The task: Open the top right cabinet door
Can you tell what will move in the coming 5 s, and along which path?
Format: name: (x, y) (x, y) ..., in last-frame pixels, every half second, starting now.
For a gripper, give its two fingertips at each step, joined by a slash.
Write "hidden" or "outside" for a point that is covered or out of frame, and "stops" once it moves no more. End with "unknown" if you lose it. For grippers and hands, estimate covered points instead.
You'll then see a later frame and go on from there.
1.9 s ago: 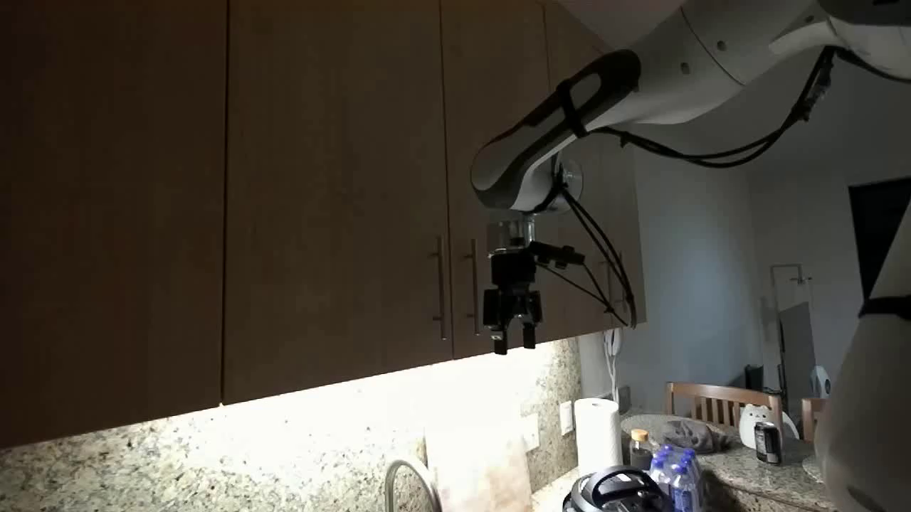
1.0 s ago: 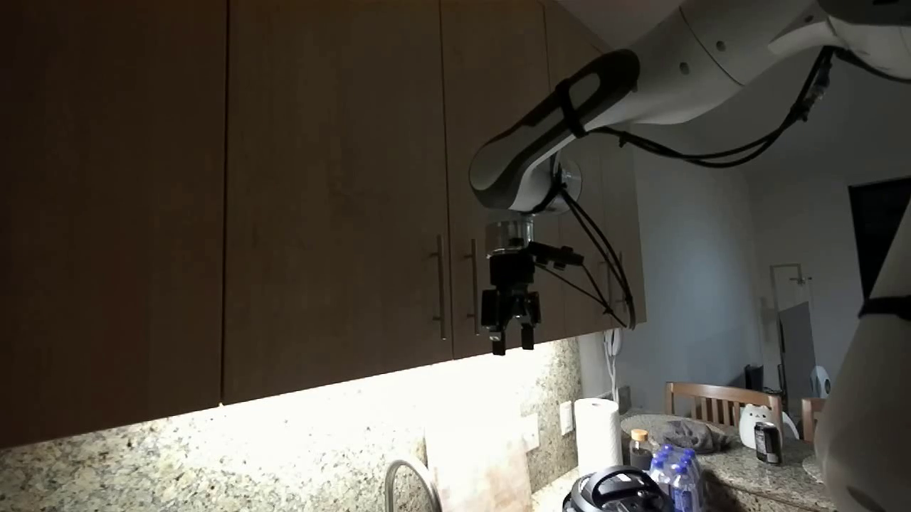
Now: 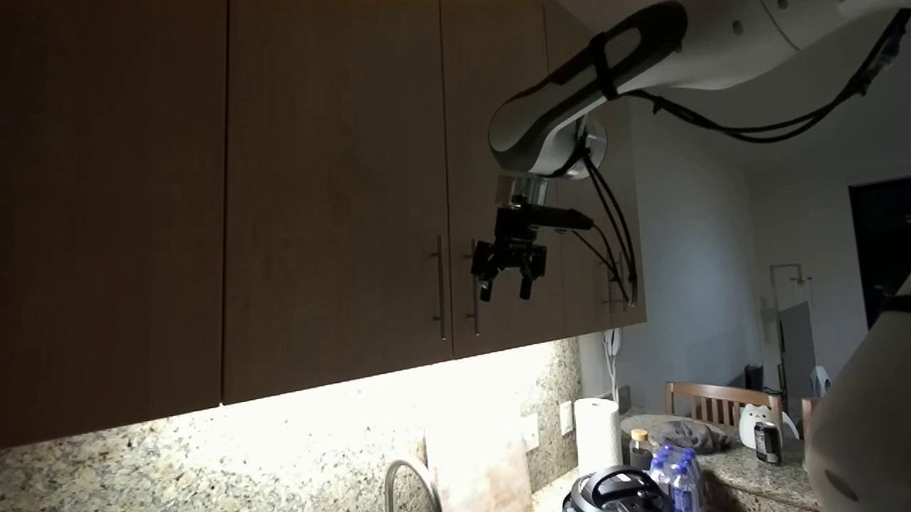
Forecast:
gripper: (524, 299)/(487, 301) (529, 257)/(488, 259) (524, 236)/(481, 237) (516, 235)/(474, 239) (506, 231)/(466, 238) (505, 236)/(467, 245) (507, 243)/(468, 251) (513, 242)/(474, 249) stops

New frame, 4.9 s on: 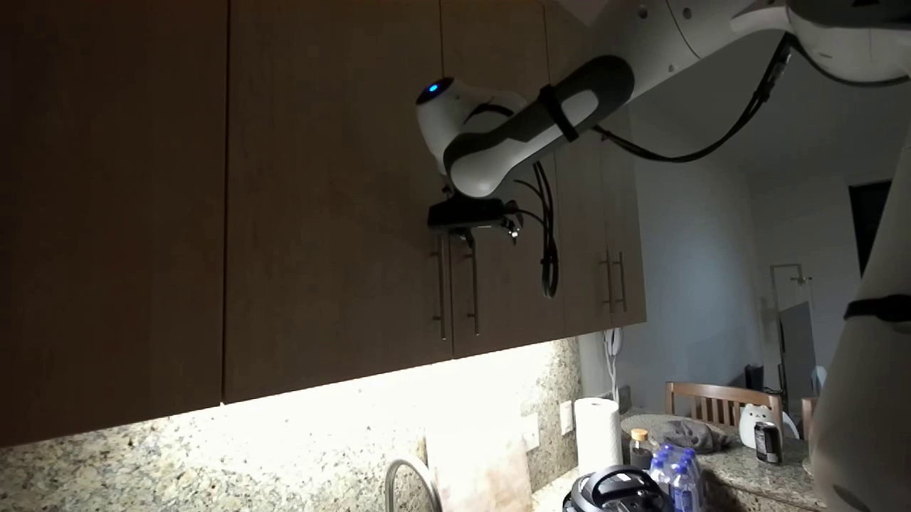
wooden cabinet door: (501, 168) (501, 168) (502, 168) (504, 168) (508, 168) (516, 168) (525, 168) (531, 168) (537, 168) (544, 168) (551, 168)
gripper: (513, 241)/(476, 243) (514, 247)/(476, 246) (517, 246)/(478, 246) (522, 246)/(483, 245) (534, 248)/(494, 244) (551, 248)/(509, 243) (568, 248)/(524, 242) (581, 248)/(536, 241) (591, 247)/(546, 240) (601, 247)/(556, 239) (616, 246)/(571, 239)

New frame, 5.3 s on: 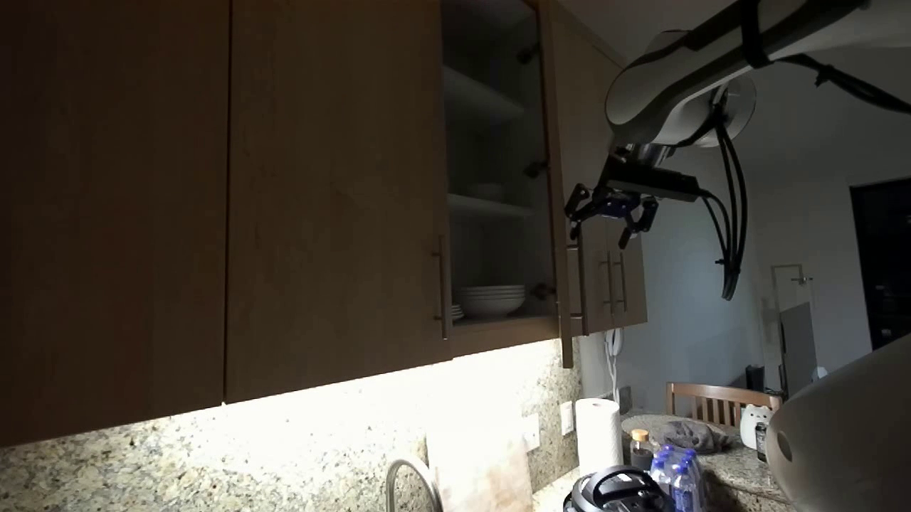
wooden cabinet door: (555, 168) (554, 168) (554, 168) (555, 168) (557, 168) (559, 168) (565, 168) (574, 169) (563, 169) (540, 168) (524, 168)
gripper: (620, 246)/(576, 238) (617, 246)/(573, 238) (616, 246)/(572, 238) (621, 246)/(576, 237) (623, 246)/(578, 237) (624, 246)/(579, 237) (633, 246)/(589, 236) (646, 247)/(605, 235) (668, 199)/(628, 186) (682, 168)/(642, 154) (674, 166)/(634, 156)

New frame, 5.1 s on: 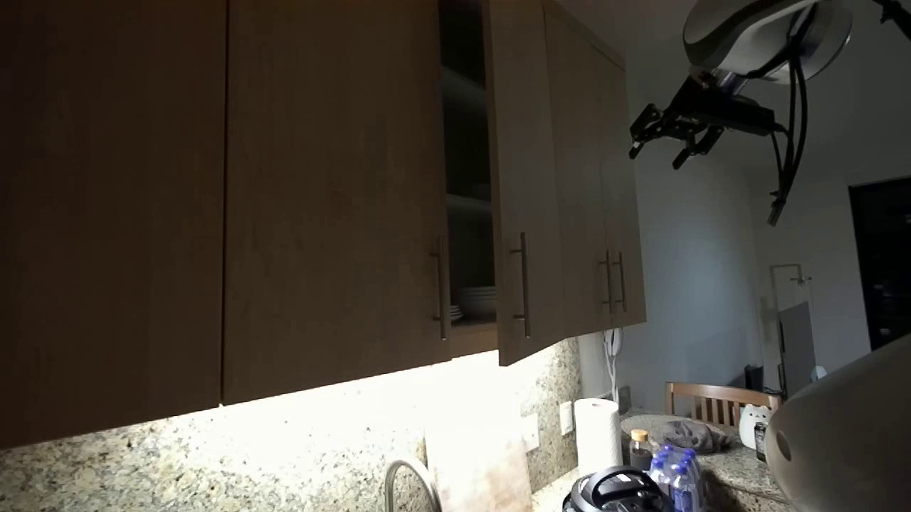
wooden cabinet door: (522, 168) (514, 168) (508, 168) stops
gripper: (674, 166)/(634, 157) (664, 173)/(623, 169) (644, 182)/(604, 180) (602, 192)/(565, 193) (556, 196)/(519, 197) (555, 233)/(515, 235) (541, 252)/(498, 257) (517, 253)/(474, 258) (518, 253)/(475, 258) (523, 252)/(479, 255) (506, 266)/(464, 270)

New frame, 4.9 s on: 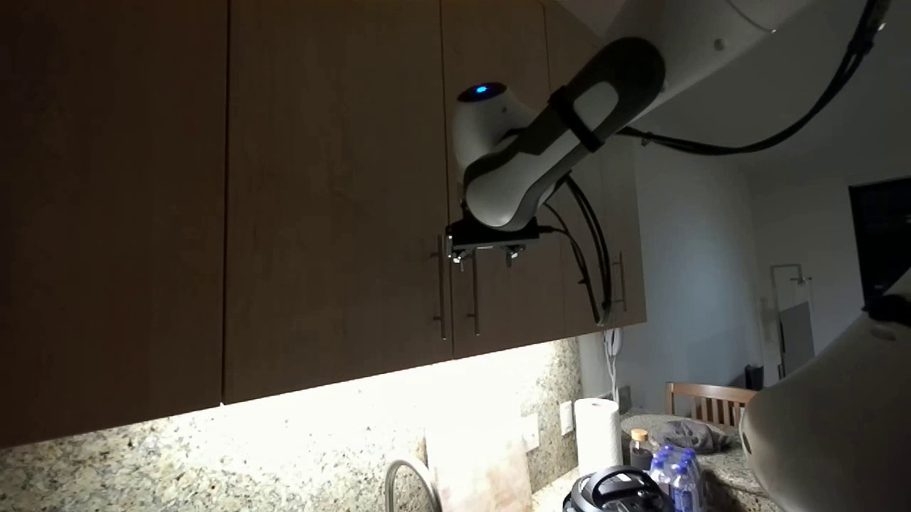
wooden cabinet door: (501, 168) (501, 168) (501, 168) (501, 168) (502, 168) (505, 168) (509, 168) (517, 168) (523, 168) (528, 168) (537, 168)
gripper: (507, 263)/(465, 266) (512, 277)/(472, 282) (514, 280)/(475, 282) (515, 283)/(475, 285) (517, 289)/(477, 289) (525, 291)/(485, 288) (533, 292)/(492, 288) (558, 286)/(515, 286) (569, 286)/(524, 286) (576, 286)/(531, 286) (593, 285)/(548, 285)

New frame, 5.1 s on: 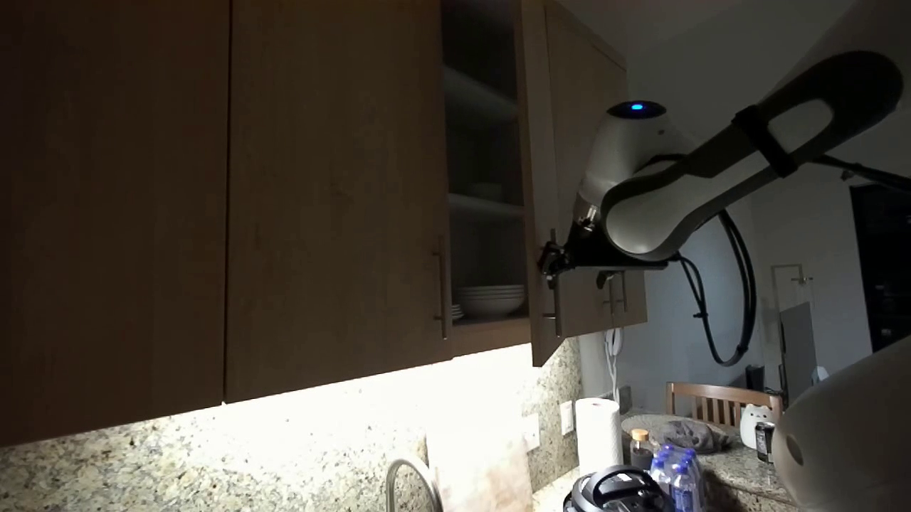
wooden cabinet door: (539, 168) (553, 168) (566, 169) (580, 169) (588, 170) (595, 171) (604, 171) stops
gripper: (597, 285)/(553, 285) (615, 283)/(573, 284) (628, 279)/(594, 282) (636, 273)/(610, 273) (649, 274)/(625, 273) (661, 275)/(636, 272) (680, 278)/(654, 272) (683, 277)/(657, 271) (687, 275)/(660, 271) (709, 256)/(680, 255) (757, 198)/(725, 208)

